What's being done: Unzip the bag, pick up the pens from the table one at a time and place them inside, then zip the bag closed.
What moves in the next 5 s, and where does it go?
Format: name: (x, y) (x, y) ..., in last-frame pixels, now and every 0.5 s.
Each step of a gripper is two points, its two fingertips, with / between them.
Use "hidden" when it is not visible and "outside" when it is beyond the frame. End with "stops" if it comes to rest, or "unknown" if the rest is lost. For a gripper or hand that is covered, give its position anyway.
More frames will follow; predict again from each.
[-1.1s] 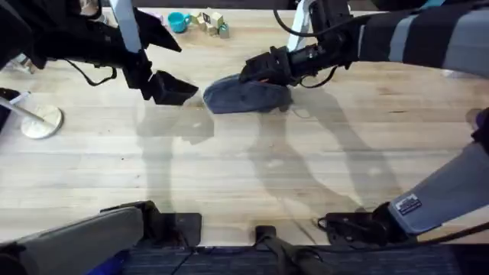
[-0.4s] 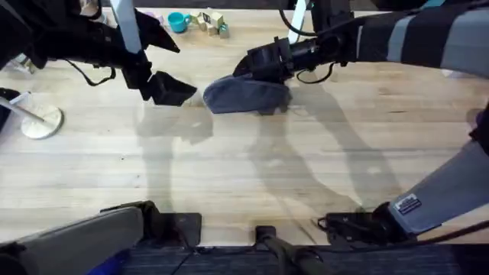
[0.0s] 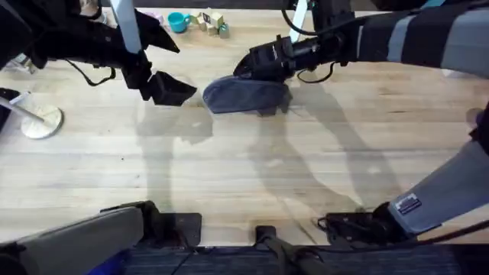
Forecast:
robot's left gripper: (181, 51)/(197, 85) (181, 51)/(197, 85) (181, 51)/(197, 85) (180, 51)/(197, 85) (180, 51)/(197, 85) (181, 52)/(197, 86) (181, 52)/(197, 86) (181, 52)/(197, 86) (181, 52)/(197, 86) (182, 55)/(197, 89) (194, 69)/(202, 100)
robot's right gripper: (234, 69)/(243, 76) (226, 55)/(233, 61) (226, 41)/(243, 46) (252, 36)/(278, 20) (247, 53)/(270, 31) (245, 76)/(260, 41) (240, 86)/(252, 54) (239, 87)/(248, 63) (244, 75)/(244, 75) (243, 73)/(243, 73) (242, 69)/(242, 69)

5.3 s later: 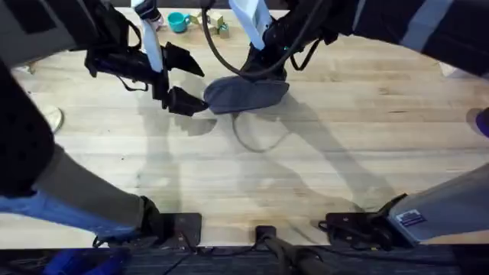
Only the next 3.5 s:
robot's left gripper: (205, 75)/(211, 101) (210, 70)/(216, 97) (218, 81)/(218, 81) (218, 81)/(218, 81) (219, 83)/(219, 83) (219, 83)/(219, 83) (219, 83)/(219, 83) (215, 69)/(221, 95)
robot's right gripper: (242, 69)/(242, 69) (242, 69)/(242, 69) (239, 68)/(239, 68) (253, 66)/(253, 66) (310, 60)/(310, 60) (308, 72)/(308, 72) (294, 63)/(320, 41) (291, 60)/(317, 36)

